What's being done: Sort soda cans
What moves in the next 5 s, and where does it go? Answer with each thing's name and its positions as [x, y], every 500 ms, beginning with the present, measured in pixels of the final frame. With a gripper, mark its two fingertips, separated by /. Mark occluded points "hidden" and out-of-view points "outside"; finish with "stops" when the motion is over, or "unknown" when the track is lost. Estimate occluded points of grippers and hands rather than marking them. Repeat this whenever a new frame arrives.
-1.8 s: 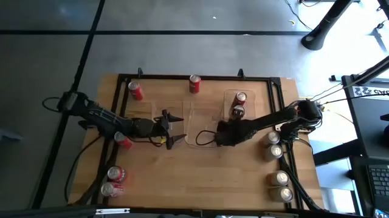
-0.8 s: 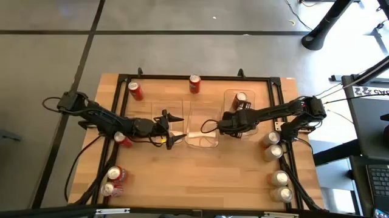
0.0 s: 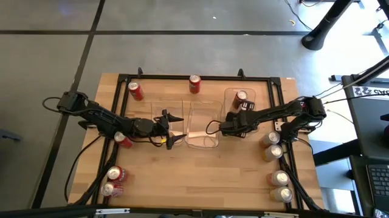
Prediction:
robot's left gripper: [184, 121]/[187, 135] [184, 121]/[187, 135] [184, 121]/[187, 135] [184, 121]/[187, 135] [184, 121]/[187, 135] [184, 122]/[186, 135] [176, 117]/[179, 131] [151, 99]/[159, 112] [132, 102]/[141, 114] [127, 113]/[135, 125] [128, 121]/[135, 133]
robot's right gripper: [243, 115]/[243, 115] [227, 103]/[227, 103] [231, 99]/[231, 99] [234, 99]/[234, 99] [235, 99]/[235, 99] [229, 110]/[229, 109] [228, 123]/[229, 123] [231, 132]/[232, 131] stops

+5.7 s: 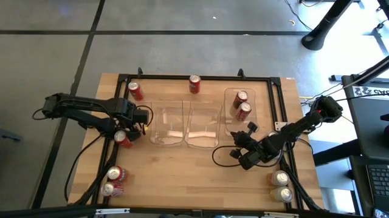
red soda can: [132, 130] [133, 128] [138, 124] [152, 125] [170, 145] [185, 162] hidden hidden hidden hidden [180, 162]
robot's left gripper: [127, 122]/[133, 134] [128, 123]/[133, 132] [129, 116]/[135, 126] [145, 113]/[149, 123] [171, 136]/[171, 148] [180, 153]/[179, 165] [180, 158]/[179, 170] [177, 153]/[176, 165] [180, 153]/[178, 167] [176, 151]/[175, 167] [161, 152]/[160, 169]
robot's right gripper: [230, 133]/[231, 133] [230, 133]/[231, 133] [230, 133]/[231, 132] [231, 133]/[231, 132] [230, 133]/[230, 133] [227, 141]/[227, 140] [229, 148]/[229, 147] [230, 146]/[230, 145] [230, 146]/[230, 146] [230, 147]/[230, 147] [225, 153]/[225, 153]

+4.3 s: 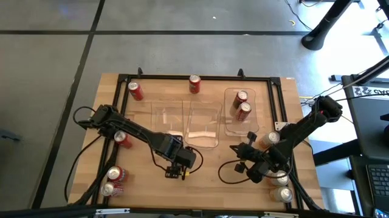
robot's left gripper: [178, 152]/[177, 167] [166, 151]/[165, 167] [155, 152]/[154, 170] [159, 160]/[158, 177] [167, 160]/[165, 176] [163, 152]/[164, 167] stops
robot's right gripper: [230, 147]/[230, 147] [230, 150]/[230, 150] [218, 161]/[219, 155] [201, 169]/[201, 155] [187, 170]/[187, 156] [181, 168]/[181, 153] [180, 166]/[181, 148] [178, 167]/[179, 151] [175, 165]/[176, 150] [174, 164]/[175, 149] [174, 168]/[175, 152]

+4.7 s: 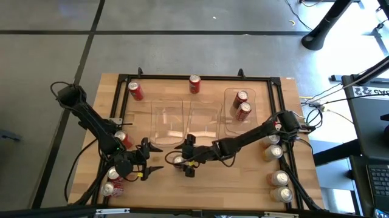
red soda can: [179, 162] [179, 162] [178, 162] [181, 160] [196, 150] [211, 140] [220, 126] [227, 111] [231, 102] stops
robot's right gripper: [173, 164]/[175, 148] [175, 167]/[176, 152] [175, 167]/[176, 153] [175, 166]/[175, 154] [183, 171]/[183, 157] [204, 147]/[207, 133] [224, 116]/[234, 106] [225, 104]/[234, 97] [225, 99]/[234, 93] stops

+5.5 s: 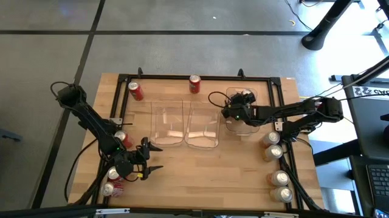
robot's left gripper: [163, 152]/[163, 167] [163, 152]/[163, 167] [163, 152]/[164, 166] [170, 139]/[174, 153] [149, 128]/[156, 141] [126, 147]/[136, 157] [114, 162]/[126, 170] [105, 178]/[117, 187] [103, 182]/[115, 192] [105, 182]/[114, 194] [108, 183]/[116, 197]
robot's right gripper: [225, 100]/[237, 94] [222, 96]/[234, 88] [212, 114]/[221, 102] [205, 149]/[209, 135] [202, 159]/[206, 144] [202, 161]/[204, 145] [201, 162]/[203, 146] [201, 170]/[201, 154] [200, 173]/[199, 157] stops

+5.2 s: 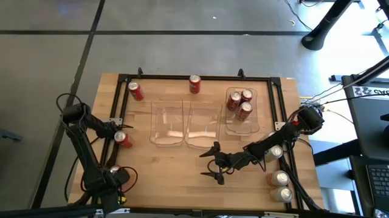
robot's left gripper: [108, 184]/[115, 196] [110, 189]/[117, 200] [125, 189]/[132, 199] [146, 174]/[151, 185] [160, 166]/[163, 178] [164, 155]/[167, 167] [165, 153]/[168, 167] [154, 149]/[156, 165] [147, 150]/[151, 165] [148, 146]/[152, 160] [148, 145]/[152, 159]
robot's right gripper: [200, 173]/[199, 157] [200, 173]/[199, 157] [200, 173]/[199, 157] [201, 174]/[200, 157] [202, 173]/[201, 157] [202, 173]/[201, 157] [202, 172]/[201, 156] [199, 174]/[198, 158] [189, 168]/[189, 151] [182, 167]/[181, 149] [163, 164]/[164, 148]

